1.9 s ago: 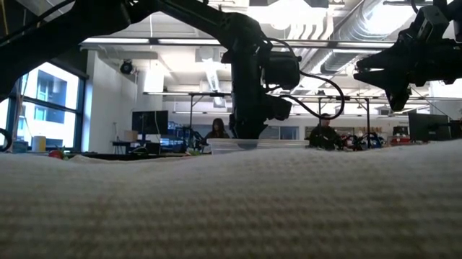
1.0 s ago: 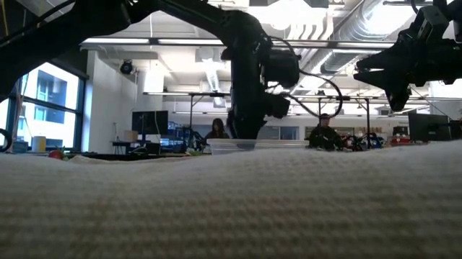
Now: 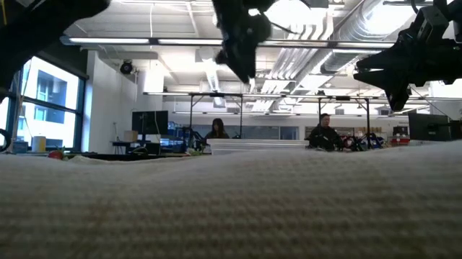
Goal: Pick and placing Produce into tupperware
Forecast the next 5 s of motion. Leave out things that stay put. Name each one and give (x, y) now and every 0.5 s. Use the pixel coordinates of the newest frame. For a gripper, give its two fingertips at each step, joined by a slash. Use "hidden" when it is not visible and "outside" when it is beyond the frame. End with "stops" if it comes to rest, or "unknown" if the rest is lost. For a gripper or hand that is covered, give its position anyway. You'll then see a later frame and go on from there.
robot's left gripper: (245, 83)/(251, 79) (214, 51)/(220, 46) (180, 93)/(188, 90) (172, 118)/(184, 118) (169, 119)/(184, 119) (182, 143)/(197, 143) (182, 147)/(197, 147) (182, 153)/(197, 153) (175, 163)/(189, 163) (159, 160)/(175, 163) (156, 165)/(171, 167)

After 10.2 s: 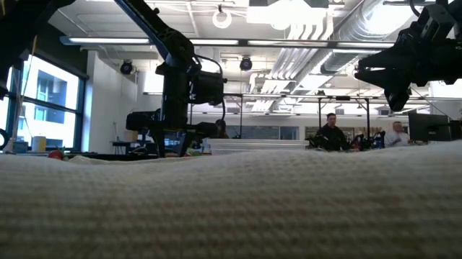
small red berry: hidden hidden hidden (192, 139) (227, 93) (262, 48) (265, 76) (268, 103) (271, 131) (272, 146) hidden
robot's left gripper: (161, 168)/(175, 169) (162, 168)/(175, 169) (164, 168)/(174, 169) (176, 161)/(186, 161) (218, 124)/(226, 122) (261, 54)/(267, 49) (271, 65)/(274, 61) (271, 115)/(274, 112) (272, 134)/(275, 132) (267, 157)/(269, 156) (266, 160)/(268, 160)

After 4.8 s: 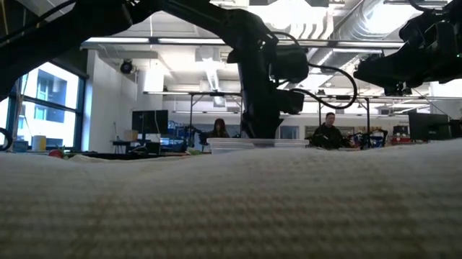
robot's left gripper: (266, 160)/(268, 160) (264, 169)/(266, 168) (263, 169)/(265, 168) (259, 169)/(262, 169) (265, 153)/(268, 153) (240, 142)/(244, 142) (227, 97)/(232, 95) (197, 43)/(204, 41) (117, 83)/(126, 83) (85, 114)/(93, 115) (61, 121)/(59, 120)

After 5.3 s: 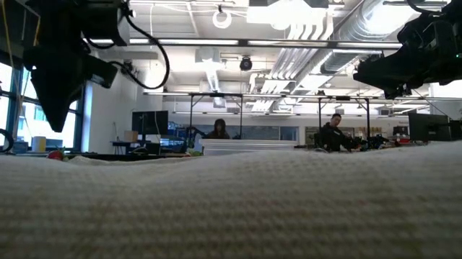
red strawberry: (56, 155) (56, 155) (56, 155) (56, 155) (62, 156) (65, 157) (64, 157) (65, 157) (68, 158) hidden hidden
robot's left gripper: (57, 131)/(56, 129) (58, 128)/(55, 124) (46, 143)/(43, 141) (53, 149)/(49, 148) (56, 163)/(52, 162) (57, 163)/(52, 162) (65, 163)/(57, 162) (66, 168)/(58, 167) (85, 165)/(76, 166) (78, 165)/(69, 165) (74, 168)/(65, 169)

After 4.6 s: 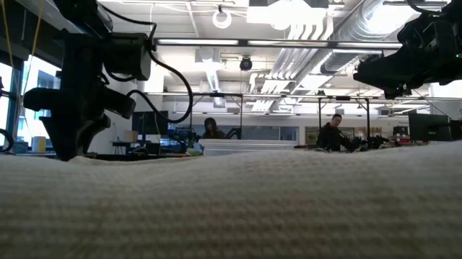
red strawberry: hidden hidden hidden hidden (104, 141) (165, 104) (225, 66) (228, 119) (221, 147) hidden hidden
robot's left gripper: (76, 165)/(67, 165) (74, 168)/(65, 169) (73, 168)/(67, 169) (72, 168)/(66, 169) (100, 145)/(96, 143) (192, 63)/(195, 54) (236, 49)/(241, 40) (225, 131)/(227, 130) (218, 155)/(220, 156) (218, 167)/(217, 168) (233, 155)/(233, 155)

